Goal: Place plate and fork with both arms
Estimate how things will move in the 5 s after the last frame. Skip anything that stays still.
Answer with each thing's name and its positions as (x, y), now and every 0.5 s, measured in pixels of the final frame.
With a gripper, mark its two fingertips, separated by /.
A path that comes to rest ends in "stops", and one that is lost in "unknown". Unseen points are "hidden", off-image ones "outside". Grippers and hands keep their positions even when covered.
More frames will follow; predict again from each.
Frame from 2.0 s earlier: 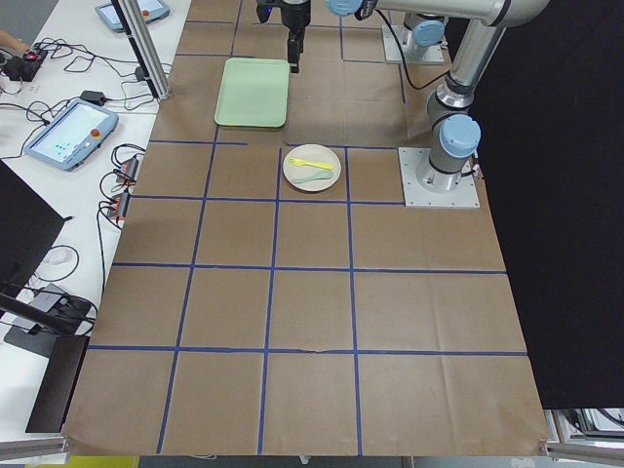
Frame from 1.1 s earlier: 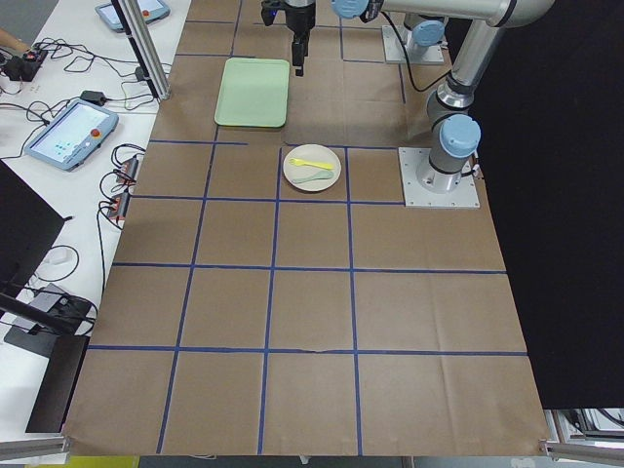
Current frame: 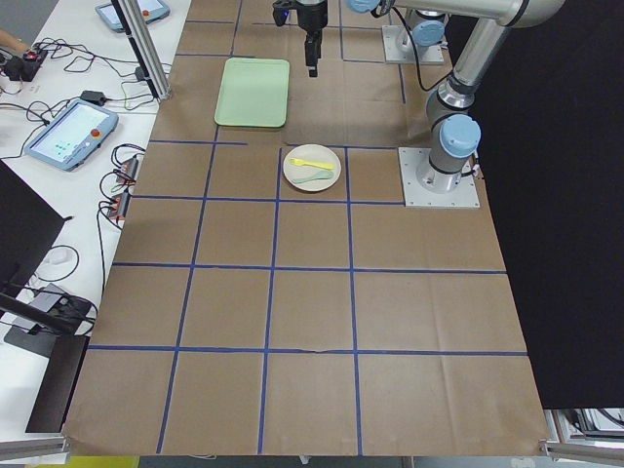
white round plate: (312, 168) (312, 168) (312, 168) (312, 168) (312, 168) (312, 168) (312, 168) (312, 167) (311, 166) (308, 161) (302, 152)
yellow plastic fork: (311, 164) (311, 164) (311, 164) (311, 164) (311, 164) (311, 164) (311, 164) (311, 164) (311, 163) (307, 159) (300, 150)
robot's left gripper: (314, 78)/(317, 61) (313, 85)/(317, 67) (307, 135)/(312, 114) (294, 177)/(300, 155) (301, 196)/(305, 175) (311, 197)/(315, 178) (314, 197)/(316, 184) (315, 195)/(316, 187) (314, 192)/(314, 189) (310, 185)/(310, 184) (306, 178)/(306, 177)

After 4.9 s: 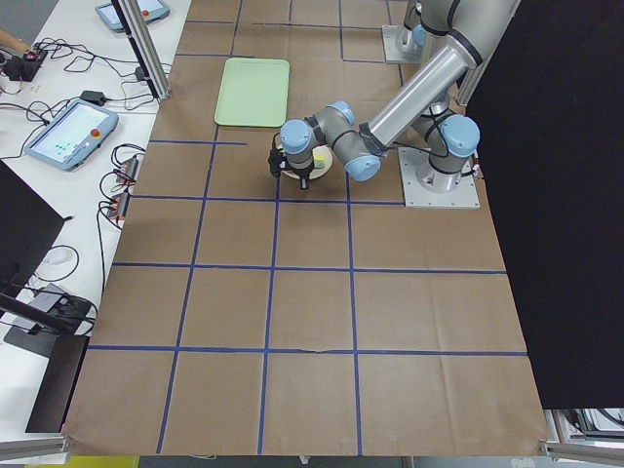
white round plate: (305, 157) (294, 138) (283, 119) (271, 104) (259, 95) (248, 87) stops
yellow plastic fork: (303, 156) (292, 136) (281, 116) (275, 104) hidden hidden hidden hidden (245, 87) stops
pale green spoon: (306, 167) hidden hidden hidden hidden hidden hidden hidden (252, 96) stops
robot's left gripper: (307, 181)/(307, 180) (304, 170)/(304, 169) (293, 147)/(292, 146) (268, 117)/(268, 116) (255, 109)/(254, 108) (253, 105)/(253, 104) (256, 108)/(254, 103) (262, 106)/(258, 86) (276, 95)/(274, 74) (308, 80)/(307, 60) (327, 78)/(326, 59)

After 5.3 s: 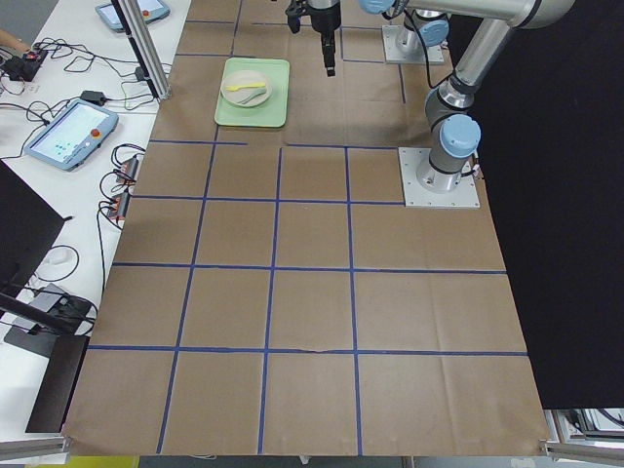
robot's left gripper: (331, 76)/(330, 56) (327, 72)/(326, 51) (325, 77)/(326, 56) (321, 79)/(324, 58) (316, 79)/(318, 58) stops
robot's right gripper: (271, 2)/outside (255, 25)/(255, 11) (244, 49)/(243, 35) (241, 72)/(239, 57) (243, 85)/(240, 71) (243, 87)/(240, 73) (243, 86)/(240, 75) (246, 87)/(244, 79) stops

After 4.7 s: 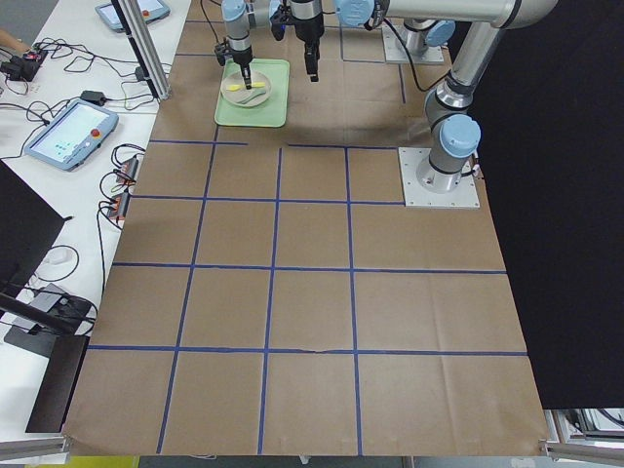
yellow plastic fork: (245, 86) (244, 75) (243, 64) (242, 55) (247, 60) (252, 65) stops
robot's right gripper: (246, 88)/(246, 85) (244, 85)/(244, 82) (244, 74)/(244, 72) (245, 56)/(245, 53) (252, 57)/(253, 54) (253, 66)/(254, 64) (253, 67)/(254, 63) (250, 64)/(253, 52) (254, 45)/(257, 31) (276, 6)/outside outside

